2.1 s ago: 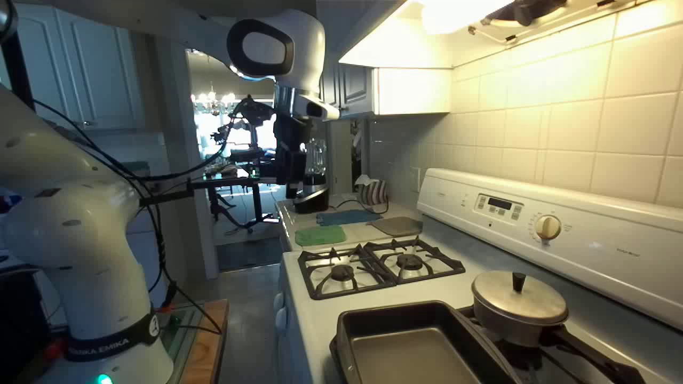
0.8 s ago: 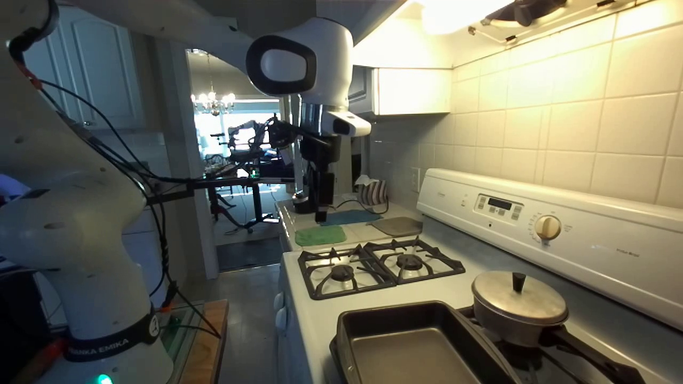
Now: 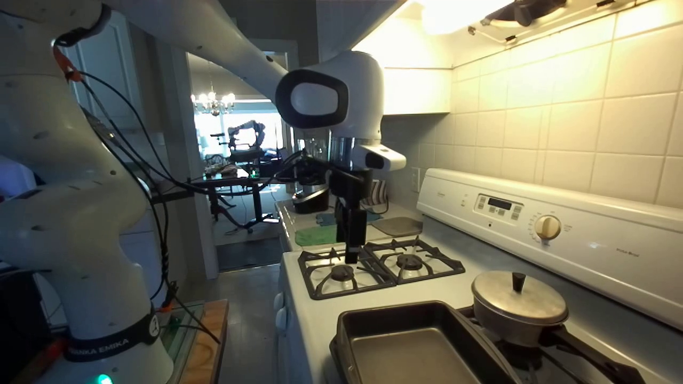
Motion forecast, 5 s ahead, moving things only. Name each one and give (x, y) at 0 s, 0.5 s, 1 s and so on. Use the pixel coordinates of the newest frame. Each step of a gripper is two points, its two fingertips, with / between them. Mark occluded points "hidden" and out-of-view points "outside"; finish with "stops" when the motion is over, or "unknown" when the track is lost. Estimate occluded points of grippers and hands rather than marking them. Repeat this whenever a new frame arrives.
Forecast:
dark metal baking pan: (418, 354) (418, 354) (418, 354) (418, 354) (418, 354) (418, 354) (418, 354) (418, 354) (419, 354) (422, 349) (426, 342)
gripper: (351, 262)/(342, 243) (357, 270)/(348, 250) (359, 274)/(350, 253) (376, 292)/(361, 268) (389, 314)/(368, 288) (396, 326)/(373, 300) (398, 334)/(375, 307) (393, 336)/(375, 315) (391, 335)/(378, 319) (387, 327)/(385, 325) (388, 326)/(386, 324)

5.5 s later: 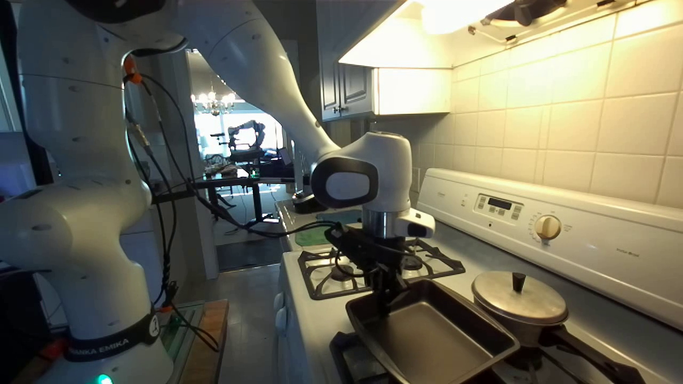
dark metal baking pan: (430, 335) (425, 325) (416, 313) (410, 309) (405, 302) (401, 293) (396, 286) (391, 277) (383, 267) (376, 258) (359, 256)
gripper: (385, 313)/(383, 311) (380, 304)/(378, 303) (375, 293)/(373, 292) (369, 287)/(367, 285) (367, 284)/(365, 283) (363, 276)/(361, 275) (361, 270)/(359, 269) (358, 266)/(356, 265) (356, 262)/(353, 261) (343, 249)/(341, 249) (325, 249)/(323, 249)

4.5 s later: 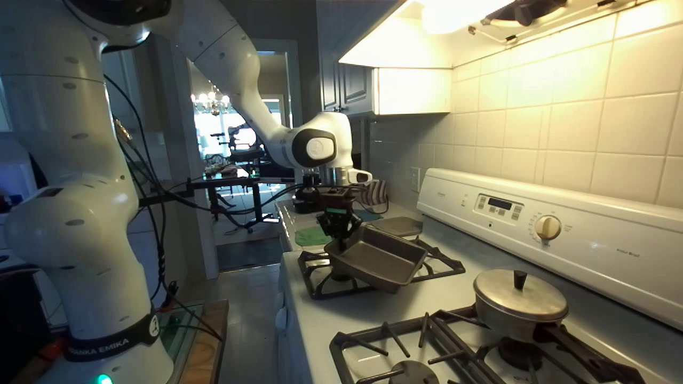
dark metal baking pan: (377, 258) (360, 256) (352, 255) (348, 254) (346, 253) (344, 254) stops
gripper: (344, 250)/(342, 249) (326, 249)/(324, 249) (317, 252)/(315, 252) (313, 254)/(311, 255) (311, 256)/(308, 256) (308, 260)/(305, 260) (308, 261)/(306, 261) (308, 263)/(306, 264) (308, 265)/(306, 265) (309, 267)/(307, 267) (314, 271)/(298, 273)

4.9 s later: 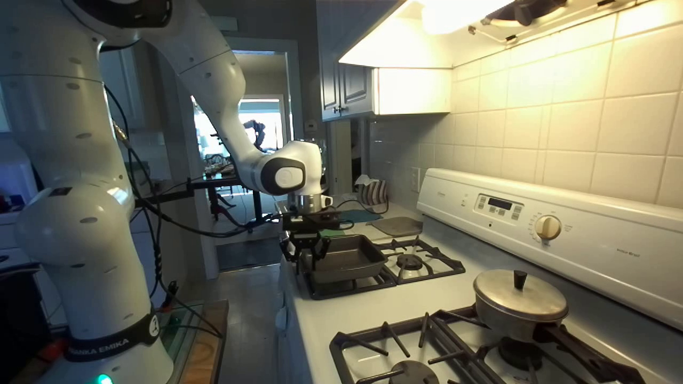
gripper: (313, 271)/(299, 273) (322, 266)/(293, 268) (318, 257)/(287, 255) (324, 241)/(293, 235) (350, 230)/(321, 222) (393, 235)/(365, 224) (409, 246)/(384, 232) (432, 241)/(407, 227) (464, 251)/(443, 234) (486, 257)/(463, 238) (511, 271)/(485, 250)

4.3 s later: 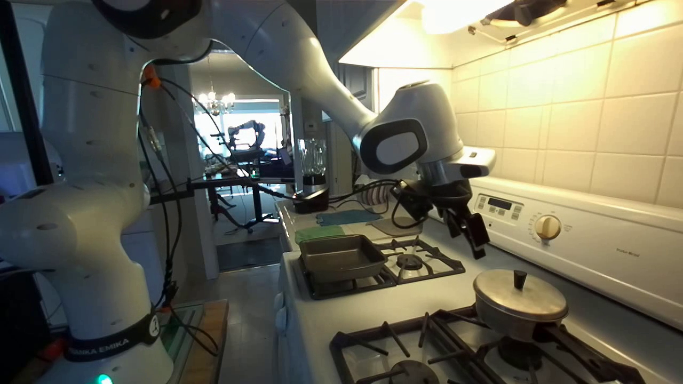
silver pot lid with black knob: (520, 293) (520, 293) (520, 293) (520, 293) (520, 293) (520, 293) (520, 293) (520, 293) (521, 289) (523, 278) (517, 269)
gripper: (479, 257)/(457, 237) (503, 265)/(478, 245) (522, 278)/(494, 257) (531, 283)/(501, 262) (536, 287)/(507, 266) (530, 285)/(516, 275) (532, 287)/(514, 273) (527, 284)/(518, 278) (527, 281)/(519, 275) (530, 267)/(522, 261) (523, 256)/(514, 251)

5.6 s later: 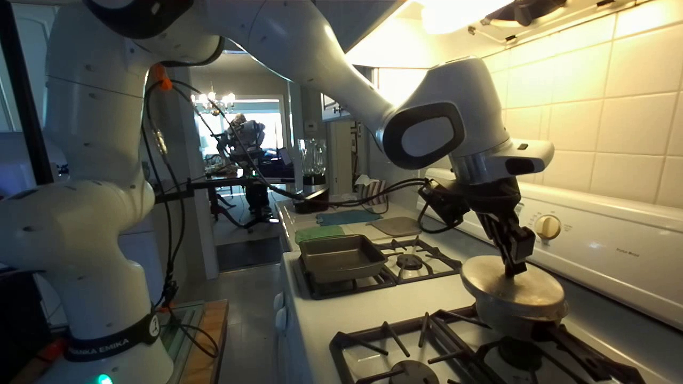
silver pot lid with black knob: (512, 284) (514, 310) (518, 343) (522, 374) hidden hidden hidden hidden hidden hidden hidden
gripper: (519, 272)/(511, 265) (522, 297)/(516, 288) (526, 333)/(524, 320) (536, 383)/(537, 366) outside outside outside outside outside outside outside

